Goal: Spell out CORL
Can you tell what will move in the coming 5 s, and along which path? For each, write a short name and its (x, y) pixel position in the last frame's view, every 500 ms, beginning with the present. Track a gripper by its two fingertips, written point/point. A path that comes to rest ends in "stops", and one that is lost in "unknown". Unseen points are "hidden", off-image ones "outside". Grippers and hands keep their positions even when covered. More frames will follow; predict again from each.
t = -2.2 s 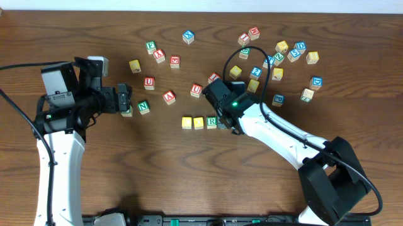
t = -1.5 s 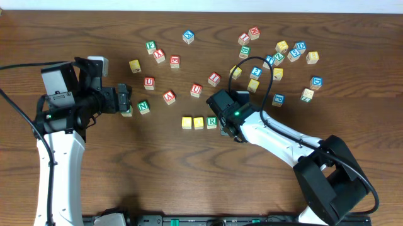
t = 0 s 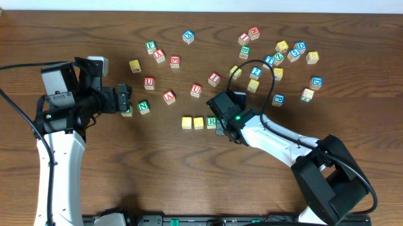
robot's right gripper: (232, 124)/(232, 124) (227, 124)/(227, 124) (224, 124)/(224, 124) (223, 123)/(223, 123) (222, 123)/(222, 123) (221, 123)/(221, 123) (221, 123)/(221, 123) (248, 117)/(248, 117) (250, 85)/(286, 85) stops

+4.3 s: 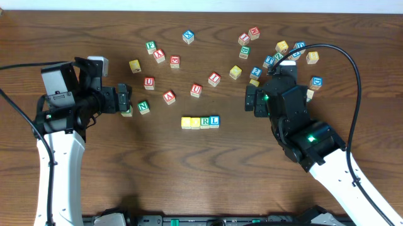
robot's left gripper: (98, 85)/(130, 89) (98, 85)/(129, 89) (98, 85)/(130, 89) (97, 112)/(134, 119) (94, 101)/(139, 115) (116, 118)/(151, 131) (106, 126)/(141, 131) (101, 127)/(137, 129) stops

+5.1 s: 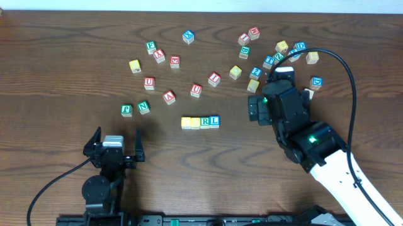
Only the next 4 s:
robot's left gripper: (101, 127)/(137, 129) (101, 127)/(137, 129) (101, 127)/(137, 129) (101, 127)/(137, 129) (101, 127)/(137, 129) (111, 126)/(145, 130) stops
robot's right gripper: (255, 96)/(291, 93) (264, 93)/(300, 89) (284, 129)/(317, 127) stops

